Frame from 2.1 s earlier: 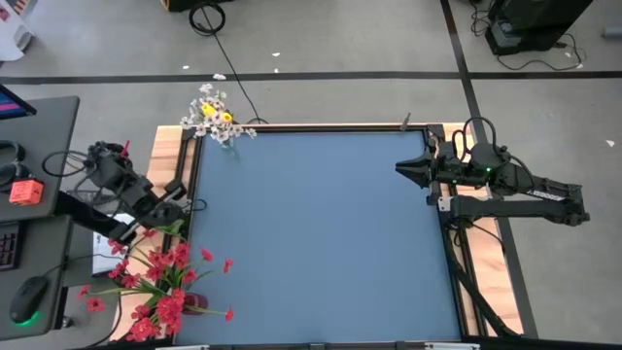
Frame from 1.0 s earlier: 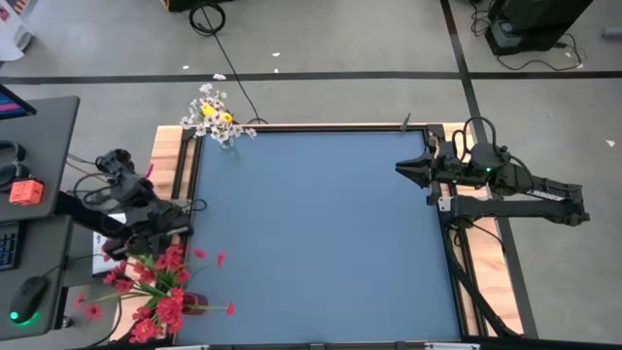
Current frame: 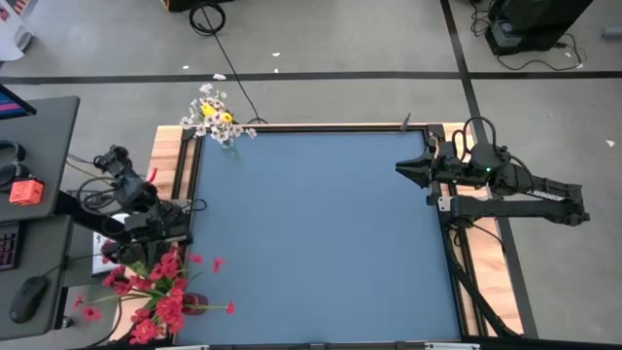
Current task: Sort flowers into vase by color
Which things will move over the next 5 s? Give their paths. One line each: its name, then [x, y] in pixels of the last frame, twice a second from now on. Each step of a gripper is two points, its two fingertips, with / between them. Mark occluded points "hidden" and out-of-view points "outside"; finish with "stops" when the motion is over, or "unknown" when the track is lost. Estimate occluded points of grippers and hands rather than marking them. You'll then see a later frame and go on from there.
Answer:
black tulip with green stem: [150, 272] [142, 277] [142, 282] [145, 286] [152, 295] [152, 298] [147, 285] [148, 290] [152, 286] [155, 283] [153, 289]
red flower bouquet: [154, 293] [150, 297] [148, 303] [146, 305] [144, 307] [143, 308] [145, 307] [147, 307] [149, 305] [150, 305] [161, 298]
robot's left gripper: [147, 278]/[147, 278] [144, 283]/[144, 283] [143, 290]/[143, 290] [144, 293]/[144, 293] [149, 301]/[149, 301] [159, 303]/[153, 304] [161, 301]/[150, 303] [171, 295]/[164, 297] [169, 297]/[167, 297] [167, 296]/[166, 296] [165, 300]/[164, 300]

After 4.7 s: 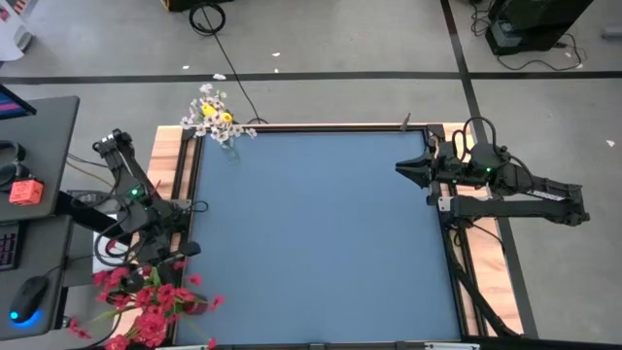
black tulip with green stem: [155, 284] [152, 293] [150, 291] [150, 284] [151, 271] [152, 253] [154, 255] [153, 256] [146, 252] [145, 260] [148, 267]
red flower bouquet: [150, 305] [168, 293] [169, 292] [155, 297] [149, 297] [151, 295] [150, 299] [150, 299] [150, 297] [153, 295] [156, 292]
robot's left gripper: [168, 297]/[167, 297] [179, 291]/[179, 292] [201, 277]/[200, 278] [163, 289]/[161, 290] [163, 275]/[160, 277] [162, 269]/[161, 270] [164, 273]/[155, 277] [163, 273]/[157, 276] [155, 272]/[153, 273] [164, 276]/[163, 276] [165, 269]/[153, 275]

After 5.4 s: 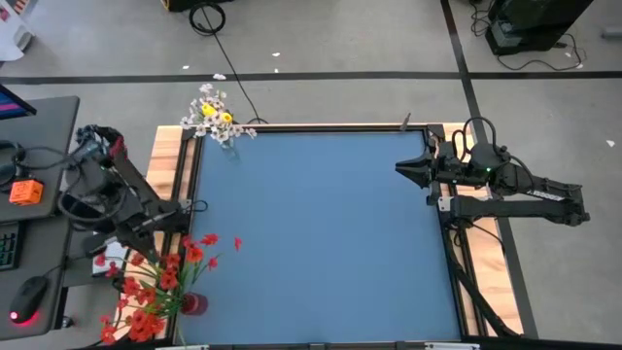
black tulip with green stem: [145, 253] [165, 220] [194, 200] [239, 216] [276, 232] [280, 239] [282, 239] [289, 233] [295, 227] [260, 214] [214, 199]
robot's left gripper: [158, 264]/[158, 264] [162, 220]/[162, 221] [200, 196]/[200, 198] [275, 207]/[275, 208] [299, 224]/[300, 225] [285, 219]/[291, 226] [275, 233]/[282, 239] [276, 236]/[280, 240] [287, 234]/[287, 234] [272, 209]/[272, 209] [220, 210]/[220, 210]

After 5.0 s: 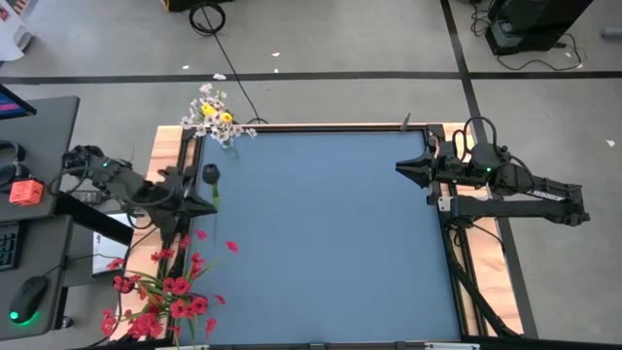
black tulip with green stem: [214, 199] [169, 201] [154, 231] [155, 253] [155, 257] [155, 263] [155, 270] [154, 278] [151, 288] stops
robot's left gripper: [220, 210]/[220, 210] [191, 206]/[191, 206] [150, 247]/[150, 247] [160, 268]/[160, 268] [161, 270]/[160, 270] [166, 273]/[166, 273] [169, 274]/[168, 274] [165, 282]/[165, 282] [170, 289]/[168, 289] [171, 292]/[169, 292] [174, 292]/[172, 293]

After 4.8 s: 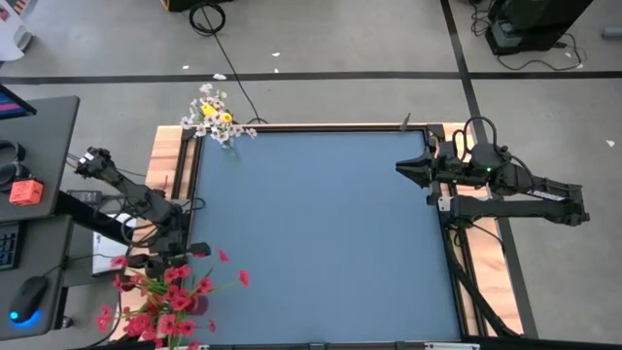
black tulip with green stem: [155, 287] [154, 289] [153, 288] [153, 287] [168, 271] [219, 235] [287, 201] [298, 218] stops
robot's left gripper: [173, 292]/[171, 293] [176, 293]/[174, 293] [180, 291]/[171, 293] [188, 278]/[171, 284] [206, 241]/[193, 255] [235, 203]/[228, 221] [269, 164]/[267, 179] [266, 169]/[266, 182] [287, 196]/[284, 208] [300, 210]/[290, 215] [303, 210]/[297, 212]

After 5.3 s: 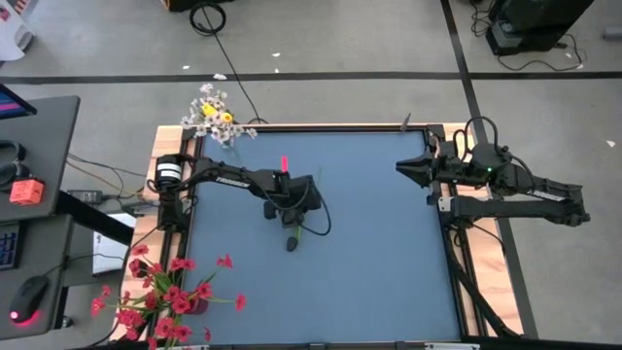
black tulip with green stem: [298, 218] [301, 228] [301, 234] [300, 237] [303, 236] [303, 199] [264, 188] [215, 184] [190, 199] [178, 226] [163, 238]
robot's left gripper: [303, 216]/[296, 217] [298, 223]/[297, 224] [300, 226]/[298, 230] [293, 226]/[289, 232] [293, 230]/[293, 230] [302, 201]/[302, 202] [264, 188]/[264, 189] [213, 188]/[213, 188] [193, 203]/[192, 204] [185, 232]/[184, 232] [161, 249]/[160, 250]

